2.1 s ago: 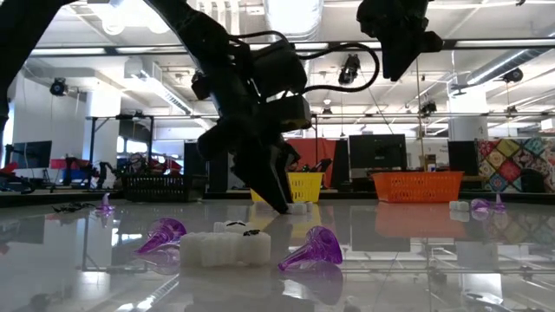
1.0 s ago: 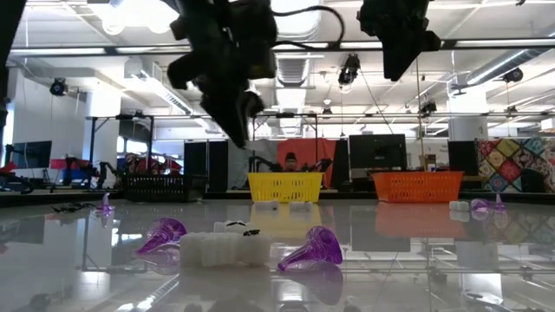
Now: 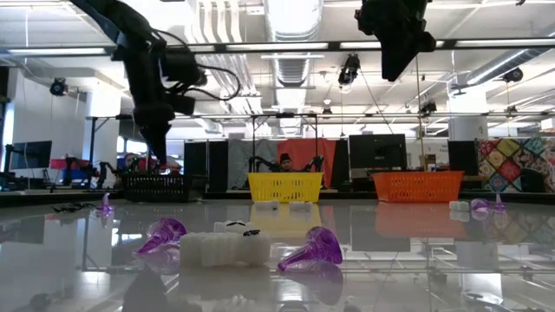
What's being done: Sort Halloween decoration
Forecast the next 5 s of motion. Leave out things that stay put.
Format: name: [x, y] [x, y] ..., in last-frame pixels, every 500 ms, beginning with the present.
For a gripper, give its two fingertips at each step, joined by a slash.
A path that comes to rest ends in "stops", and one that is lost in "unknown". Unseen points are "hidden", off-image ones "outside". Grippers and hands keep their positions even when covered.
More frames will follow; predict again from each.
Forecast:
robot's left gripper: [163, 162]/[163, 162] [159, 164]/[159, 164] [160, 163]/[160, 164] [155, 164]/[156, 164] [182, 112]/[183, 109] [178, 81]/[178, 75] [162, 72]/[161, 67] [158, 65]/[157, 60] [154, 65]/[152, 59] [148, 67]/[146, 62] [142, 68]/[139, 62]
robot's right gripper: [386, 79]/[390, 82] [383, 79]/[388, 81] [383, 79]/[388, 81] [380, 78]/[385, 81] [395, 77]/[399, 80] [422, 89]/[429, 92] [460, 80]/[474, 85] [503, 61]/[522, 69] [542, 87]/outside [438, 79]/[439, 108] [309, 129]/[328, 151]

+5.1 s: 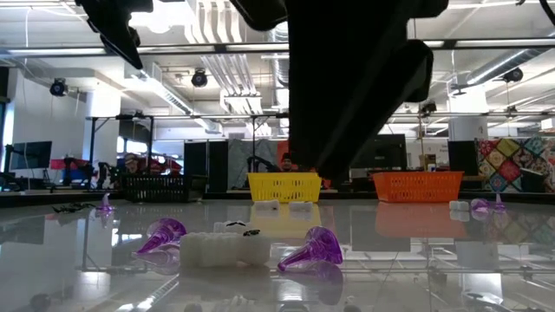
translucent purple witch finger: [314, 249] [314, 249] [314, 249] [314, 249] [314, 249] [307, 250] [328, 242] [382, 206] [395, 160] [405, 138] [411, 147]
robot's left gripper: [139, 68]/[136, 62] [133, 63]/[130, 56] [133, 61]/[130, 55] [133, 61]/[130, 55] [133, 61]/[130, 55] [133, 61]/[130, 55] [133, 61]/[129, 55] [131, 59]/[128, 52] [132, 58]/[128, 52] [132, 61]/[130, 56] [138, 64]/[138, 59]
robot's right gripper: [310, 144]/[329, 161] [312, 182]/[335, 191] [306, 183]/[338, 194] [296, 182]/[341, 196] [293, 215]/[341, 227] [298, 235]/[329, 243] [312, 240]/[313, 240] [416, 184]/[416, 184] [420, 142]/[420, 142] [403, 131]/[403, 131] [415, 140]/[415, 140]

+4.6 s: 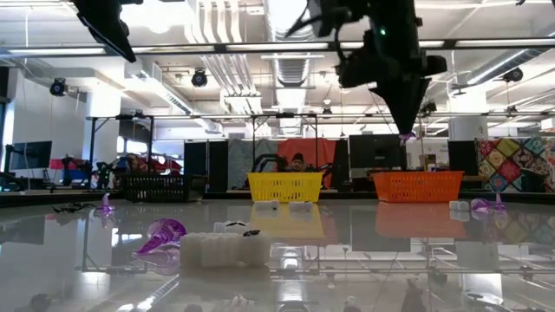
translucent purple witch finger: [407, 137] [412, 149] hidden hidden hidden hidden hidden hidden hidden hidden hidden
robot's left gripper: [133, 61]/[131, 56] [139, 66]/[139, 61] [145, 68]/[147, 63] [146, 69]/[147, 64] [146, 69]/[147, 64] [145, 69]/[146, 65] [145, 69]/[145, 64] [131, 67]/[130, 63] [127, 59]/[125, 56] [122, 52]/[119, 48] [120, 49]/[117, 45]
robot's right gripper: [408, 132]/[408, 132] [415, 144]/[415, 144] [416, 170]/[416, 170] [418, 172]/[418, 172] [417, 173]/[420, 172] [401, 146]/[409, 145] [413, 122]/[422, 121] [422, 104]/[437, 104] [473, 96]/[497, 95] outside outside

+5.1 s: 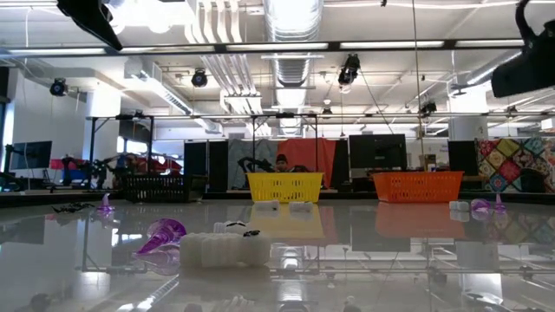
small black plastic decoration: hidden hidden hidden hidden hidden hidden hidden [552, 156] [460, 142] [380, 133] [336, 138]
robot's left gripper: [120, 49]/[117, 45] [118, 49]/[115, 45] [118, 49]/[115, 45] [118, 49]/[115, 45] [118, 49]/[115, 45] [118, 48]/[114, 44] [118, 48]/[114, 44] [118, 48]/[114, 44] [117, 52]/[116, 51] [113, 55]/[113, 54] [105, 58]/[106, 56]
robot's right gripper: outside outside outside outside outside outside outside outside [440, 131]/[440, 131] [377, 130]/[377, 130] [334, 135]/[334, 135]

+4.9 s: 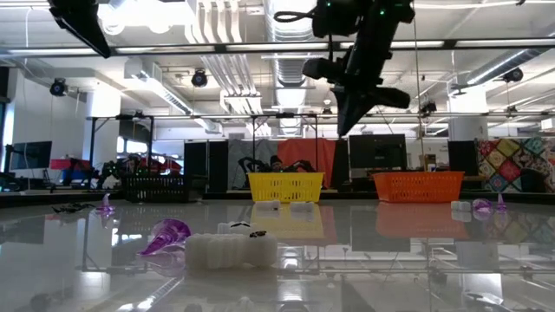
small black plastic decoration: [341, 137] [316, 141] hidden hidden hidden hidden hidden hidden hidden hidden hidden
robot's left gripper: [108, 57]/[109, 55] [98, 61]/[99, 59] [96, 61]/[98, 59] [96, 61]/[98, 59] [96, 62]/[99, 59] [89, 77]/[92, 72] [98, 112]/[101, 103] [101, 127]/[102, 117] [98, 154]/[97, 146] [106, 175]/[106, 171] [105, 192]/[105, 191]
robot's right gripper: [341, 135]/[341, 135] [315, 140]/[315, 141] [304, 165]/[304, 165] [290, 166]/[290, 166] [285, 157]/[290, 160] [302, 125]/[307, 127] [329, 111]/[333, 114] [348, 94]/[353, 96] [346, 77]/[352, 80] [341, 62]/[348, 67] [341, 52]/[348, 57]

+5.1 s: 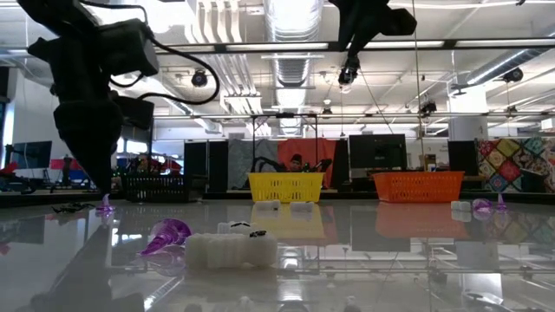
translucent purple witch finger: [105, 204] [105, 204] [106, 201] [137, 155] [197, 85] [231, 51] [245, 36] stops
robot's left gripper: [107, 195]/[107, 194] [113, 202]/[113, 202] [107, 208]/[107, 208] [131, 167]/[131, 167] [204, 78]/[204, 78] [234, 50]/[234, 50] [244, 37]/[244, 37] [246, 34]/[246, 34] [248, 32]/[248, 32] [246, 36]/[246, 36] [244, 38]/[244, 35]
robot's right gripper: [341, 52]/[348, 57] [341, 52]/[348, 57] [342, 53]/[349, 57] [342, 49]/[348, 54] [301, 27]/[308, 35] [259, 10]/[267, 20] [244, 22]/[252, 31] [245, 24]/[253, 32] [248, 32]/[250, 35] [247, 41]/[247, 41] [247, 37]/[247, 37]

